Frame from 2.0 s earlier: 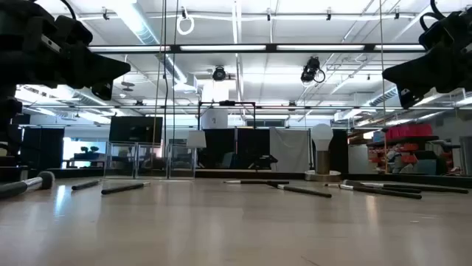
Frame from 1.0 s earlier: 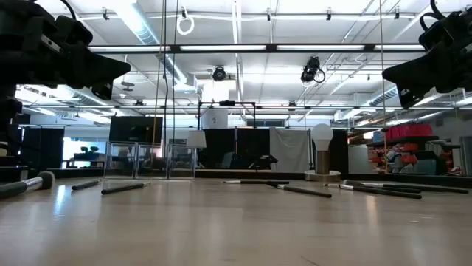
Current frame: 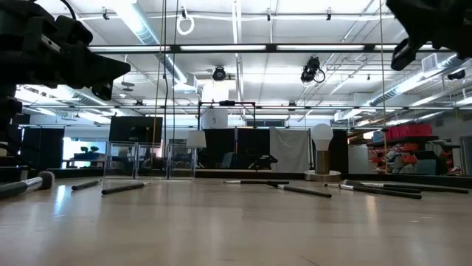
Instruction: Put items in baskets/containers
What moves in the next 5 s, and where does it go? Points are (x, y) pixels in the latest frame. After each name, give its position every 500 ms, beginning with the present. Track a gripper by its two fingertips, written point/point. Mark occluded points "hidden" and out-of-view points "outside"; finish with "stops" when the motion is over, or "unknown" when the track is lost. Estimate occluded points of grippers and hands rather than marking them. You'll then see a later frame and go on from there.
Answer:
black makeup brush with angled head: (299, 190) (299, 190) (299, 190) (307, 190) (313, 189) (291, 163) (257, 53) (260, 11) (264, 6) (258, 6) (221, 35)
robot's left gripper: (129, 69)/(129, 69) (129, 70)/(129, 69) (129, 70)/(129, 69) (129, 70)/(129, 69) (129, 70)/(129, 69) (118, 58)/(117, 58) (134, 42)/(129, 38) (241, 26)/(228, 7) outside outside (212, 27)/(212, 26)
robot's right gripper: (386, 2)/(384, 5) (316, 59)/(316, 63) (273, 154)/(283, 156) (284, 186)/(292, 185) (299, 204)/(299, 204) (251, 150)/(252, 151) (237, 34)/(237, 35) outside outside outside (260, 53)/(259, 66)

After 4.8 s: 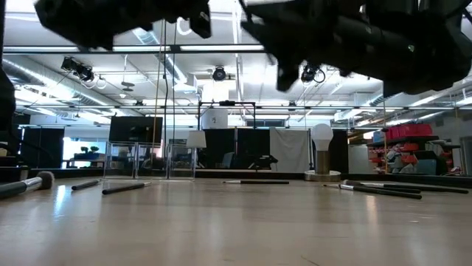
black makeup brush with angled head: (243, 4) (187, 80) (184, 126) (182, 138) (182, 140) (184, 146) (185, 151) stops
robot's left gripper: outside (191, 66)/(192, 66) (192, 111)/(192, 111) (189, 123)/(190, 122) (185, 123)/(191, 120) (190, 103)/(196, 98) (199, 76)/(200, 71) (209, 84)/(206, 76) (211, 104)/(207, 98) (215, 94)/(211, 86) (233, 40)/(224, 27)
robot's right gripper: (247, 15)/(242, 29) (261, 58)/(260, 69) (260, 57)/(260, 66) (260, 58)/(260, 67) (260, 59)/(260, 69) (262, 81)/(261, 91) (310, 136)/(313, 142) (346, 159)/(354, 161) (357, 200)/(364, 198) (338, 193)/(338, 193) (277, 2)/(276, 3)

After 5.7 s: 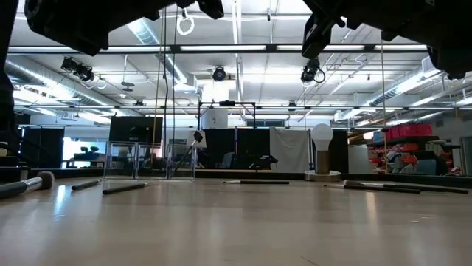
thin black brush with silver ferrule: hidden (213, 21) (164, 68) (157, 106) (150, 137) (150, 151) (150, 157) stops
thin black fine-tipped brush: (372, 188) (372, 188) (372, 188) (372, 188) (372, 188) (372, 188) (372, 188) (372, 188) (372, 188) (351, 157) (303, 37)
robot's left gripper: outside outside (172, 46)/(172, 46) (165, 101)/(166, 100) (155, 121)/(156, 121) (153, 130)/(158, 129) (169, 85)/(174, 80) (192, 55)/(187, 43) (190, 45)/(181, 32) (196, 63)/(187, 53) (231, 34)/(223, 22)
robot's right gripper: outside (276, 13)/(274, 28) (285, 23)/(284, 40) (285, 28)/(284, 43) (285, 28)/(284, 43) (285, 30)/(284, 45) (319, 101)/(322, 108) (352, 175)/(360, 175) (351, 201)/(354, 199) (316, 150)/(316, 151) (269, 2)/(268, 4)

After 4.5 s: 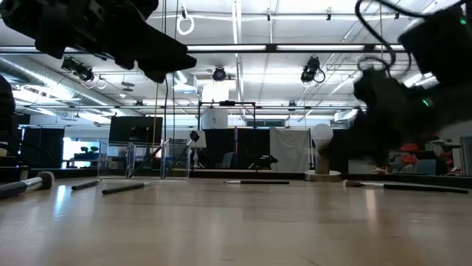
thin black fine-tipped brush: (351, 157) (303, 37) (289, 4) (288, 2) (263, 13) (157, 61) (131, 97) (123, 129) (118, 144) (118, 154) (118, 154)
robot's left gripper: (196, 63)/(187, 53) (231, 34)/(223, 22) outside outside outside (161, 40)/(161, 40) (138, 86)/(138, 86) (136, 113)/(137, 113) (130, 127)/(131, 127) (128, 127)/(133, 127) (132, 70)/(137, 63)
robot's right gripper: (316, 150)/(316, 151) (269, 2)/(268, 4) outside outside outside/(266, 8) (274, 10)/(273, 28) (268, 17)/(267, 34) stops

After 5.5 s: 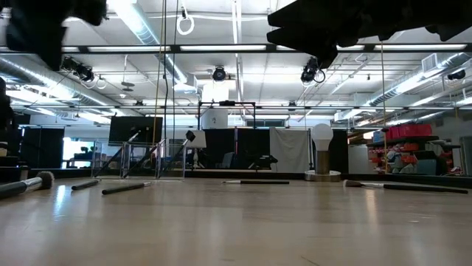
large fluffy powder brush: (19, 186) (19, 186) (19, 186) (25, 186) (36, 186) (62, 163) (113, 108) (156, 95) (172, 100) (173, 112) (173, 132)
slim black makeup brush: (88, 185) (88, 185) (88, 185) (91, 185) (96, 184) (100, 184) stops
robot's left gripper: (52, 72)/(54, 66) outside/(13, 129) (27, 164)/(47, 165) (21, 185)/(39, 189) (42, 192)/(48, 193) (74, 164)/(79, 164) (144, 59)/(147, 58) (152, 90)/(155, 91) (190, 81)/(192, 80) (183, 104)/(184, 103) (183, 119)/(185, 119)
robot's right gripper: (269, 22)/(268, 37) (269, 23)/(268, 37) (269, 24)/(268, 37) (271, 20)/(268, 34) (271, 20)/(268, 35) (271, 20)/(268, 35) (270, 22)/(267, 36) (259, 16)/(259, 30) (259, 14)/(259, 29) stops

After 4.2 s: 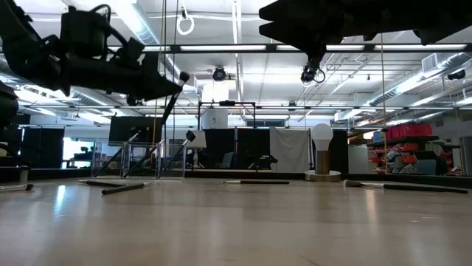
large fluffy powder brush: (173, 100) (173, 120) (173, 141) (173, 153) stops
blending brush with long silver ferrule: (4, 188) (4, 188) (4, 188) (4, 188) (4, 188) (4, 188) (4, 188) (8, 190) (22, 192) (32, 195) (33, 197)
robot's left gripper: (180, 91)/(182, 90) (183, 114)/(185, 114) (182, 123)/(185, 123) (182, 115)/(188, 113) (191, 81)/(191, 82) (33, 141)/(31, 139) outside outside (9, 193)/(9, 193) (59, 142)/(59, 142) (43, 191)/(28, 199)
robot's right gripper: (259, 15)/(259, 29) (259, 12)/(259, 27) (259, 12)/(259, 27) (260, 17)/(260, 32) (260, 23)/(260, 37) (263, 24)/(262, 38) (262, 22)/(262, 37) (261, 15)/(261, 31) (261, 15)/(261, 31) (262, 17)/(261, 33) (262, 19)/(261, 35)

